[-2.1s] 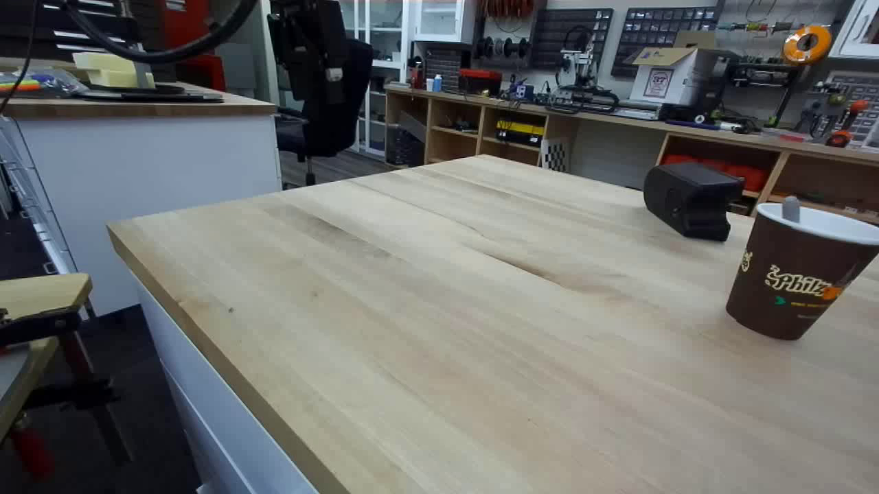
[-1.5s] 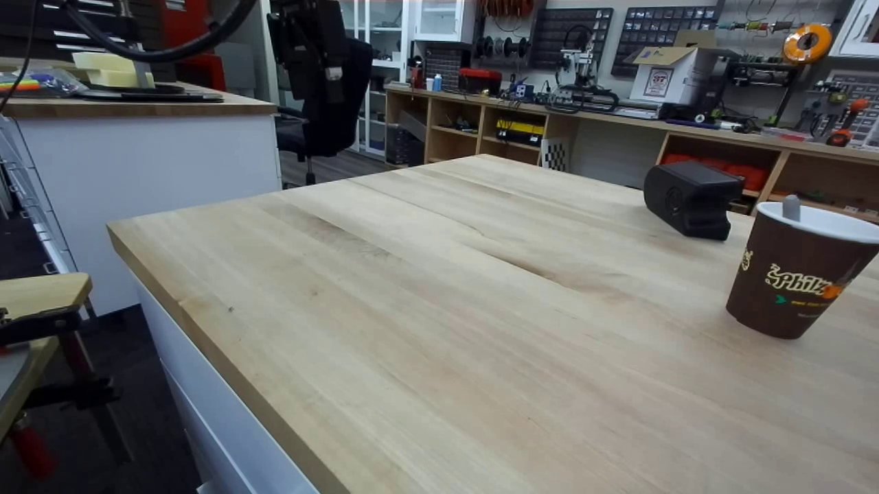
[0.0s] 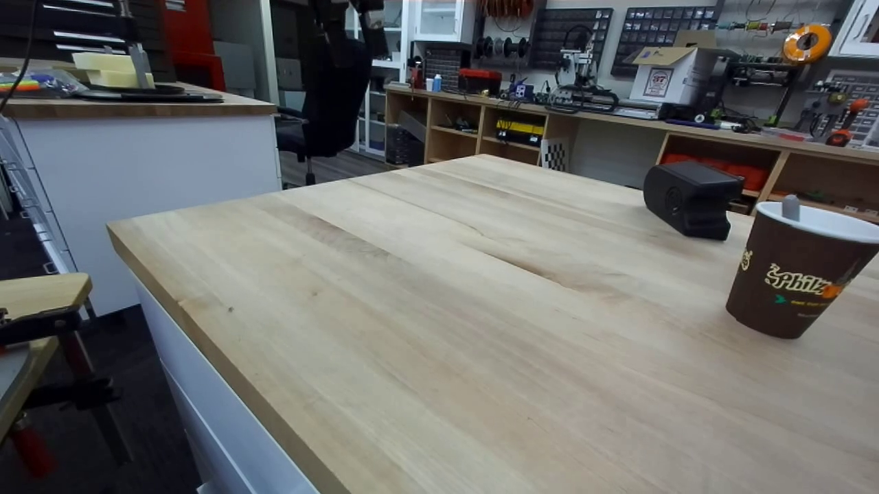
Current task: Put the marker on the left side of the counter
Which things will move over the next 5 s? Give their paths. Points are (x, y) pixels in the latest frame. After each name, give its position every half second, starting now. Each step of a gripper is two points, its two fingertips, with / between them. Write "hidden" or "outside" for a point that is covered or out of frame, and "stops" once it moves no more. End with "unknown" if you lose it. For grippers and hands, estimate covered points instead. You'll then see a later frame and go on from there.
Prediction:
black two-finger gripper: (342, 66)/(380, 58) outside outside outside outside outside outside outside (691, 79)/(811, 96) (727, 126)/(848, 145) (744, 158)/(859, 179)

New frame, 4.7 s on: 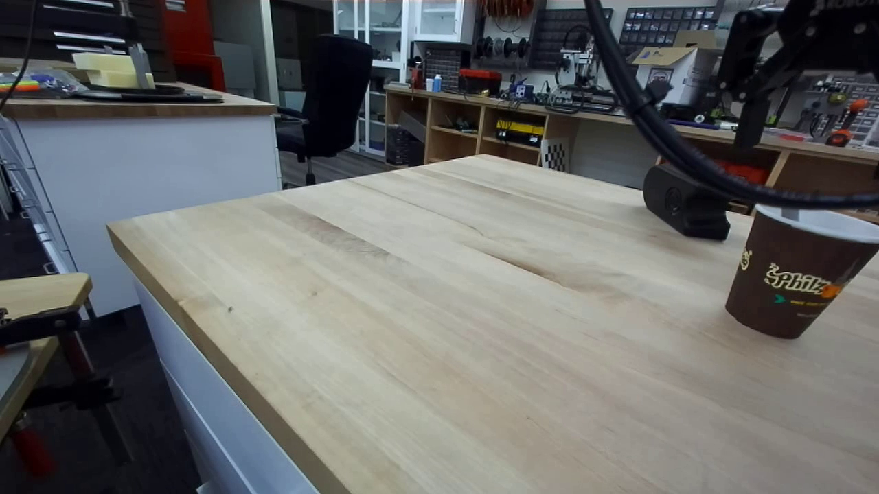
gray marker with black cap: (787, 258) (787, 258) (787, 258) (787, 258) hidden (790, 240) (793, 220) (802, 188) (802, 162) (805, 112) (798, 45)
black two-finger gripper: (743, 148)/(865, 167) (744, 167)/(853, 189) (745, 186)/(841, 210) (755, 203)/(819, 221) (772, 212)/(799, 219) (779, 199)/(798, 205) (787, 176)/(805, 181) (799, 138)/(817, 143) (795, 115)/(816, 119) (796, 68)/(817, 70) (786, 14)/(806, 15)

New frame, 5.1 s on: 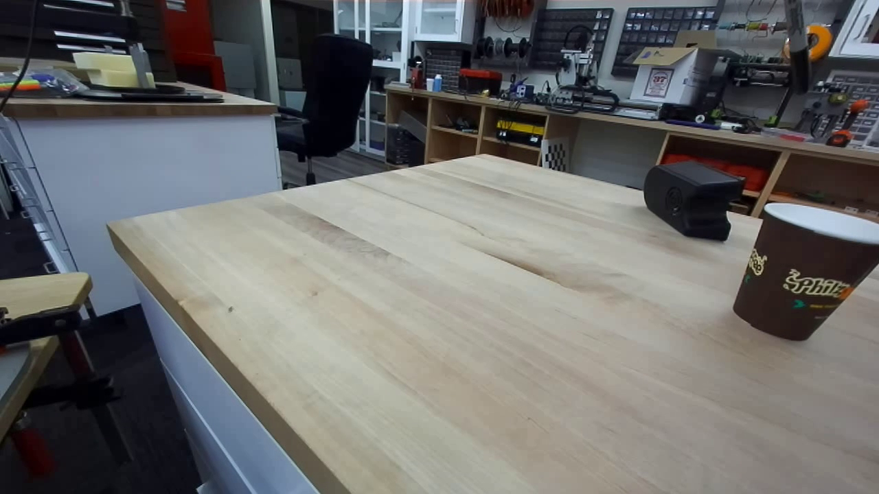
gray marker with black cap: (797, 27) (698, 39) (600, 50) (483, 75) (356, 109) (313, 116) (310, 120) (300, 164) (263, 223) (255, 218) (255, 218)
black two-finger gripper: (783, 0)/(803, 0) (678, 11)/(695, 9) (574, 22)/(587, 17) (450, 46)/(461, 41) (316, 80)/(326, 75) (268, 72)/(276, 68) (264, 73)/(272, 69) (274, 83)/(282, 83) (283, 77)/(291, 81) (300, 52)/(310, 52) (313, 33)/(323, 33)

